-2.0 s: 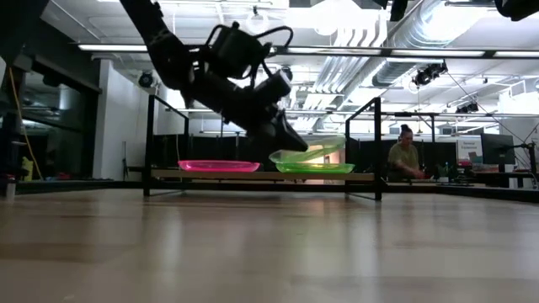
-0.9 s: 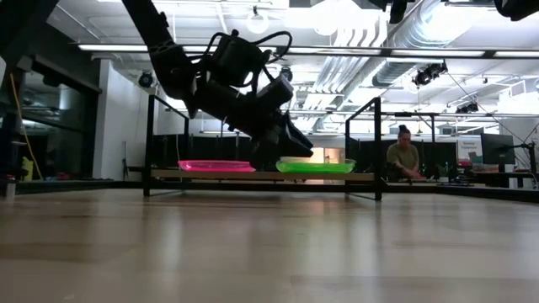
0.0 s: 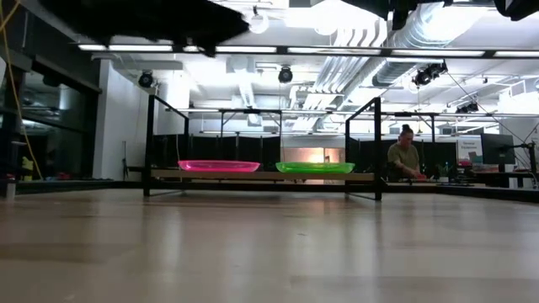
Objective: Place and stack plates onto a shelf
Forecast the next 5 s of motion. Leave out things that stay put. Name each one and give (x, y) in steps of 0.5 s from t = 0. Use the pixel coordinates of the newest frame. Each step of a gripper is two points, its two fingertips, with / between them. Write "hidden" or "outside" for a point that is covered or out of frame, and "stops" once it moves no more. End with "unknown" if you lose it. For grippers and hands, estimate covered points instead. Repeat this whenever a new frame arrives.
translucent pink plate: hidden hidden hidden hidden hidden hidden (524, 217) (468, 214) (468, 214) (468, 215) (448, 213)
robot's left gripper: (251, 28)/(245, 21) (213, 5)/outside (213, 4)/outside (213, 5)/outside (213, 8)/outside (213, 8)/outside (214, 9)/(208, 1) (214, 16)/(208, 9) stops
robot's right gripper: outside outside outside/(339, 5) (492, 73)/(486, 105) outside outside (534, 218)/outside (412, 143)/(413, 157) (509, 197)/(520, 207) (491, 194)/(503, 209) (489, 217)/(491, 219)

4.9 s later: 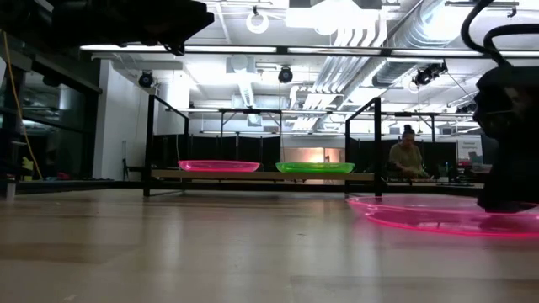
translucent pink plate: (457, 215) (410, 202) (291, 98) (253, 94) (223, 138) (221, 148) (218, 159) (216, 164) stops
robot's left gripper: (214, 17)/(208, 10) (210, 9)/(206, 2) outside outside outside outside outside outside (201, 8)/(197, 2) (192, 50)/(192, 50) (176, 66)/(176, 66)
robot's right gripper: (485, 211)/(494, 221) (433, 183)/(433, 183) (339, 105)/(339, 105) (288, 82)/(288, 82) (255, 121)/(255, 121) (249, 130)/(249, 130) (244, 129)/(248, 132) (254, 112)/(265, 118) (311, 71)/(317, 81) (357, 38)/(356, 50) (404, 57)/(404, 58)

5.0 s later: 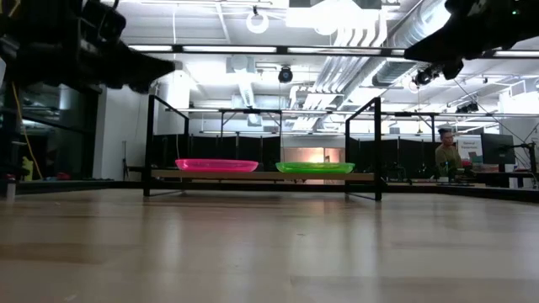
robot's left gripper: (176, 66)/(176, 66) (147, 80)/(147, 80) (130, 64)/(130, 64) (133, 61)/(133, 61) (133, 62)/(133, 62) (132, 62)/(132, 62) (120, 26)/(120, 26) (119, 55)/(119, 55) (118, 54)/(118, 54) (118, 54)/(118, 54) (122, 57)/(122, 57)
robot's right gripper: (404, 57)/(404, 58) (415, 62)/(415, 63) (421, 66)/(421, 66) (414, 80)/(414, 80) (419, 81)/(419, 81) (423, 109)/(423, 109) (425, 81)/(425, 82) (427, 60)/(427, 61) (427, 64)/(427, 64) stops

